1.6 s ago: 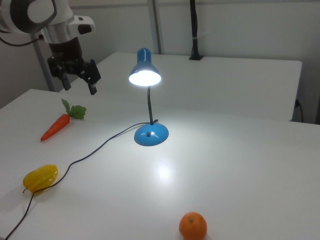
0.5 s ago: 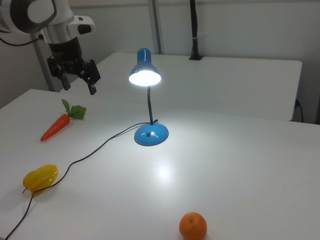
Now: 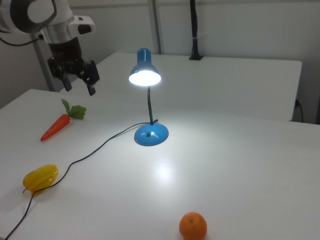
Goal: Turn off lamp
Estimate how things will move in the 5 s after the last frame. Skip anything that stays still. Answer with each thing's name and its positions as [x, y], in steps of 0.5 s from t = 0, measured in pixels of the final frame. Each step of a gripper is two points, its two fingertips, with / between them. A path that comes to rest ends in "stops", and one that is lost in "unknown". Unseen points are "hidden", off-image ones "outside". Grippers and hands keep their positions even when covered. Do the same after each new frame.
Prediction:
gripper: [97, 94]/[76, 91] [94, 95]/[81, 94] [88, 95]/[88, 95] [88, 94]/[88, 94] [89, 104]/[89, 104] [102, 125]/[102, 125] [115, 138]/[114, 138] [130, 138]/[130, 138] [140, 135]/[140, 135] [149, 130]/[148, 130] [156, 131]/[156, 131]

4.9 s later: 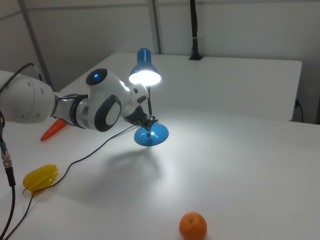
gripper: [155, 130]/[154, 130] [156, 133]/[156, 133] [156, 134]/[156, 134] [156, 136]/[156, 136] [156, 136]/[156, 136] [156, 138]/[156, 138] [156, 138]/[156, 138] [155, 138]/[155, 138] [153, 134]/[153, 134] [151, 137]/[151, 137] [151, 140]/[150, 140]

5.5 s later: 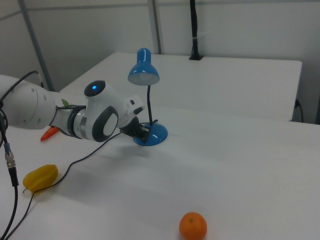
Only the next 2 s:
gripper: [150, 141]/[150, 141] [138, 150]/[136, 150] [119, 135]/[100, 132] [94, 106]/[74, 100] [86, 96]/[65, 92]

